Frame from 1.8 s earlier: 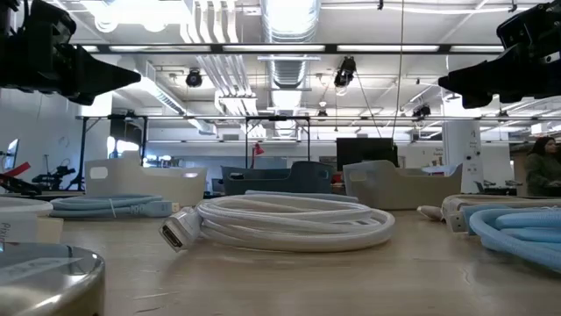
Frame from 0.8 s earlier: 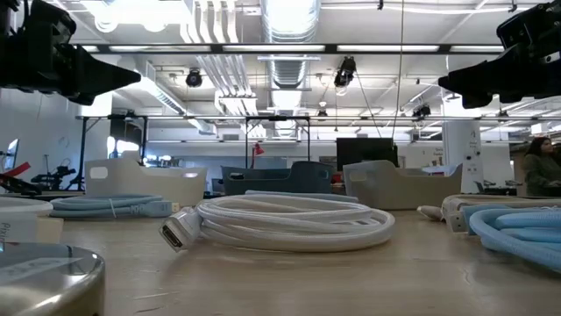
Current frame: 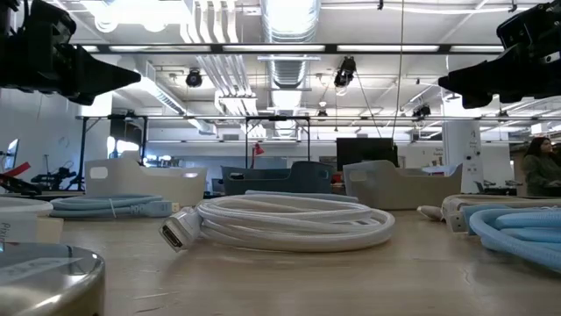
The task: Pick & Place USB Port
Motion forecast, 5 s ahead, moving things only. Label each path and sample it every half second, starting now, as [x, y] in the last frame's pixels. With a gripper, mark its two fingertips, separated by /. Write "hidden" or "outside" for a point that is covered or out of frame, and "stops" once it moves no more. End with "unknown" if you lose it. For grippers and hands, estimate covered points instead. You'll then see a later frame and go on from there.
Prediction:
robot's left gripper: [137, 82]/[137, 82] [137, 82]/[137, 82] [137, 82]/[137, 82] [137, 82]/[137, 82] [137, 82]/[137, 82] [137, 82]/[137, 82] [137, 82]/[137, 82] [137, 82]/[137, 82] [137, 81]/[137, 81] [136, 61]/[136, 60] [146, 76]/[142, 67]
robot's right gripper: [449, 79]/[440, 84] [449, 79]/[441, 84] [449, 79]/[441, 83] [449, 79]/[441, 83] [449, 79]/[440, 84] [449, 79]/[441, 83] [449, 79]/[441, 83] [449, 79]/[441, 84] [448, 75]/[440, 83] [443, 36]/[435, 45] [403, 53]/[397, 67]

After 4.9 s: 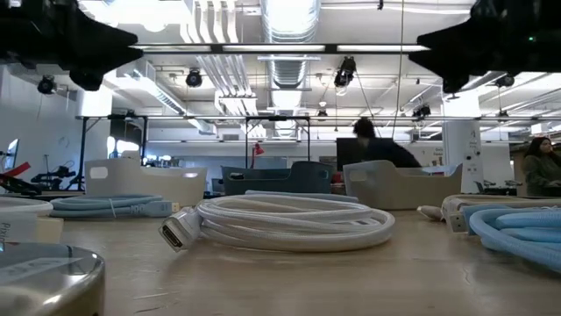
light blue coiled cable: [112, 207] [112, 207] [112, 207] [112, 207] [145, 153] [171, 89] [145, 139] [146, 156] [147, 169] hidden hidden
white plastic bin: [146, 184] [146, 184] [146, 184] [146, 184] [146, 184] [146, 184] [144, 184] [139, 184] [134, 184] stops
robot's left gripper: [144, 63]/[141, 53] [131, 123]/[122, 114] [101, 189]/[94, 185] [88, 217]/[83, 218] [156, 140]/[155, 140] [193, 89]/[195, 90] [165, 146]/[168, 147] [151, 163]/[156, 164] [165, 144]/[176, 148] [211, 128]/[218, 126] [216, 134]/[221, 130]
robot's right gripper: [412, 46]/[405, 59] [370, 66]/[370, 78] [341, 70]/[343, 77] [322, 71]/[324, 75] [322, 68]/[325, 71] [322, 66]/[325, 70] [322, 66]/[325, 70] [322, 67]/[325, 70] [322, 67]/[325, 70] [327, 75]/[329, 78] [330, 115]/[323, 122]

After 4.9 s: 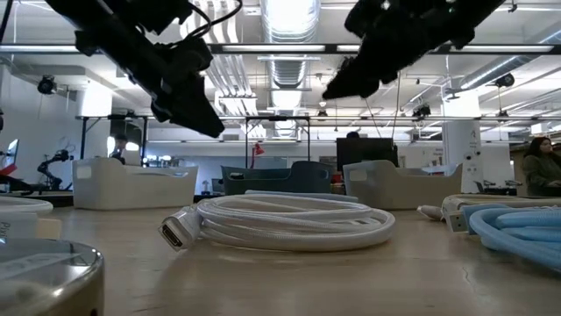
light blue coiled cable: [302, 201] [301, 202] [305, 203] [317, 196] [289, 168] [267, 140] [266, 142] [261, 154] [231, 154] [202, 133] [152, 127]
dark teal plastic bin: [277, 184] [277, 184] [279, 184] [286, 185] stops
robot's left gripper: [216, 134]/[221, 131] [216, 134]/[221, 130] [216, 134]/[220, 131] [216, 134]/[221, 130] [223, 128]/[232, 115] [216, 139]/[225, 126] [216, 142]/[221, 134] [218, 139]/[218, 139] [217, 115]/[217, 115] [188, 84]/[188, 84] [129, 69]/[129, 69]
robot's right gripper: [328, 93]/[323, 101] [335, 194]/[326, 194] [330, 220]/[323, 218] [331, 211]/[331, 211] [287, 158]/[287, 158] [266, 129]/[266, 129] [260, 123]/[259, 123] [260, 122]/[259, 122] [261, 123]/[260, 123] [264, 128]/[263, 128] [272, 140]/[270, 139]

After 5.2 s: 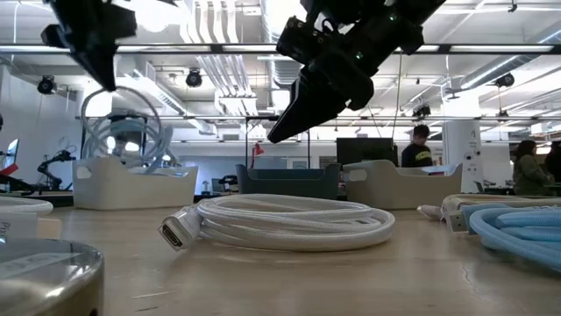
light blue coiled cable: [127, 132] [133, 143] [144, 132] [125, 152] [121, 163] stops
beige coiled cable: [497, 211] [497, 211] [497, 211] [497, 211] [497, 211] [497, 211] [497, 211] [497, 211] [497, 210] [497, 209] [469, 169]
robot's left gripper: [114, 87]/[114, 87] [111, 115]/[112, 116] [133, 78]/[134, 79] [115, 110]/[116, 111] [108, 113]/[116, 119] [142, 95]/[153, 99] [160, 99]/[171, 102] stops
robot's right gripper: [271, 140]/[270, 140] [270, 140]/[269, 139] [269, 140]/[268, 139] [268, 139]/[267, 139] [268, 139]/[267, 138] [297, 152]/[293, 157] [450, 152]/[445, 157] [478, 193]/[480, 198] [502, 182]/[499, 191] [511, 214]/[514, 220] [480, 221]/[480, 222]

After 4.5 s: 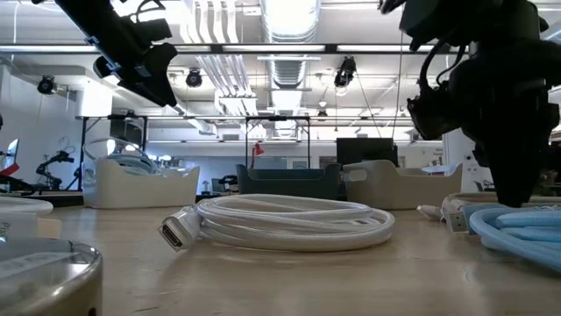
beige coiled cable: [497, 209] [469, 169] [440, 129] [412, 90] [412, 137] [410, 167] [405, 174] [401, 177] stops
light blue coiled cable: [528, 235] [528, 235] [528, 235] [528, 235] [528, 235] [528, 235] [528, 235] [528, 235] [528, 235] [528, 235] [484, 196]
robot's left gripper: [164, 101]/[174, 102] [164, 100]/[174, 102] [165, 99]/[176, 100] [168, 97]/[179, 98] [171, 96]/[181, 96] [171, 95]/[182, 95] [170, 97]/[181, 97] [178, 97]/[189, 96] [181, 94]/[193, 94] [182, 94]/[194, 93] [186, 90]/[197, 88]
robot's right gripper: [511, 214]/[514, 220] [480, 221]/[480, 222] [447, 128]/[447, 128] [393, 95]/[394, 95] [388, 150]/[388, 150] [385, 185]/[389, 183] [364, 165]/[372, 162] [390, 130]/[392, 138] outside/[552, 184] outside [514, 192]/[511, 192]

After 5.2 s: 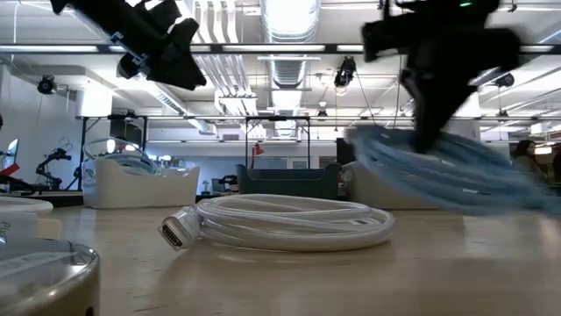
light blue coiled cable: [454, 171] [278, 94] [254, 106] [253, 105] [251, 104] [249, 102] [246, 98] [240, 102] [231, 107] [210, 118] [181, 134]
robot's left gripper: [192, 85]/[203, 83] [220, 73]/[225, 61] [223, 81]/[229, 68] [223, 80]/[228, 67] [222, 85]/[228, 73] [225, 86]/[232, 76] [230, 79]/[236, 68] [223, 92]/[228, 86] [220, 97]/[223, 94] [193, 88]/[195, 86] [140, 95]/[143, 95]
robot's right gripper: [418, 150]/[417, 149] [290, 82]/[291, 82] [263, 98]/[265, 98] [264, 99]/[266, 98] [261, 93]/[263, 92] [261, 93]/[263, 92] [262, 92]/[264, 91] [256, 85]/[259, 85] [259, 93]/[263, 92] [280, 119]/[286, 117] [284, 122]/[289, 120]

